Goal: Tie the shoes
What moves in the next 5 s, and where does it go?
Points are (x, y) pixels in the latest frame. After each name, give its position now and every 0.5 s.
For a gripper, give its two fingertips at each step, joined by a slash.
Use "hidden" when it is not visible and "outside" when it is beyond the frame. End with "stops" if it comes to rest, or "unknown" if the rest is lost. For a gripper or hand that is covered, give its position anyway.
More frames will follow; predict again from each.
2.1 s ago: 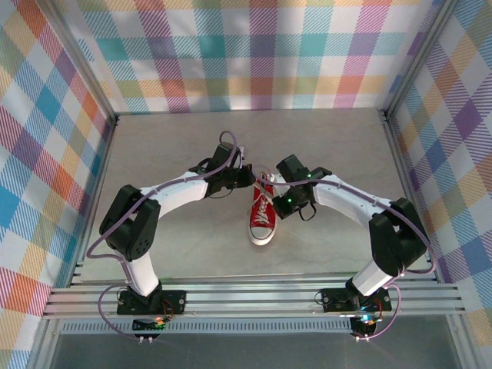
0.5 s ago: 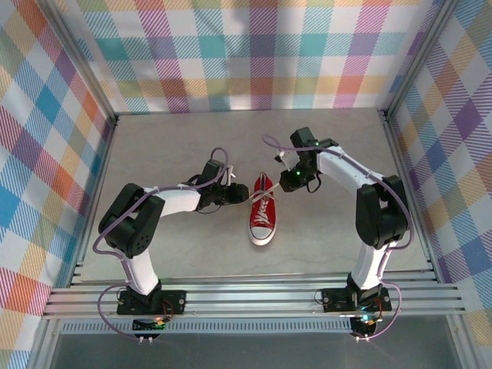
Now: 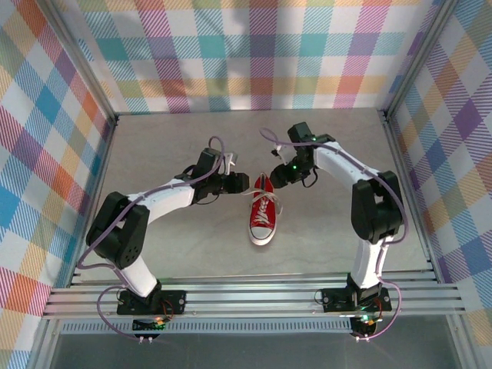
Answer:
robot's left gripper: (239, 182)/(248, 182) (241, 176)/(249, 177) (259, 187)/(266, 188) (259, 188)/(267, 190) (257, 187)/(266, 190) (255, 191)/(265, 194) (256, 192)/(266, 197) (257, 191)/(267, 196) (253, 189)/(264, 193) (252, 189)/(265, 193) (236, 175)/(249, 174)
robot's right gripper: (275, 184)/(286, 179) (278, 206)/(285, 205) (271, 204)/(278, 203) (268, 203)/(274, 202) (272, 202)/(272, 202) (273, 202)/(273, 202) (273, 201)/(273, 201) (273, 201)/(273, 201) (279, 205)/(279, 205) (280, 215)/(287, 213) (284, 198)/(295, 194)

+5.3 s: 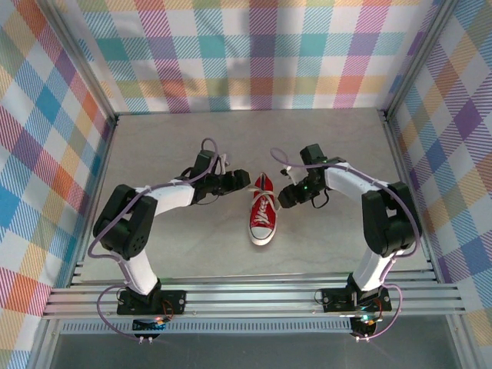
robot's left gripper: (238, 185)/(250, 180) (249, 190)/(259, 184) (257, 186)/(257, 186) (256, 188)/(256, 187) (254, 184)/(254, 184) (249, 185)/(249, 185) (240, 196)/(240, 196) (221, 175)/(233, 173) (159, 168)/(188, 169) (153, 204)/(180, 203) (154, 192)/(180, 190)
robot's right gripper: (281, 204)/(291, 199) (272, 201)/(281, 196) (273, 201)/(280, 196) (274, 201)/(280, 196) (278, 199)/(278, 199) (284, 198)/(284, 198) (282, 199)/(282, 199) (280, 186)/(292, 176) (300, 190)/(325, 177) (318, 191)/(344, 188) (316, 183)/(341, 178)

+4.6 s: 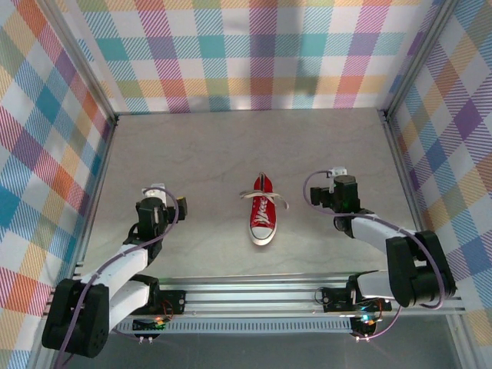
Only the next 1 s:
robot's left gripper: (151, 201)/(178, 198) (157, 190)/(183, 188) (160, 178)/(185, 178)
robot's right gripper: (318, 188)/(344, 186) (318, 182)/(344, 178) (323, 178)/(348, 177)

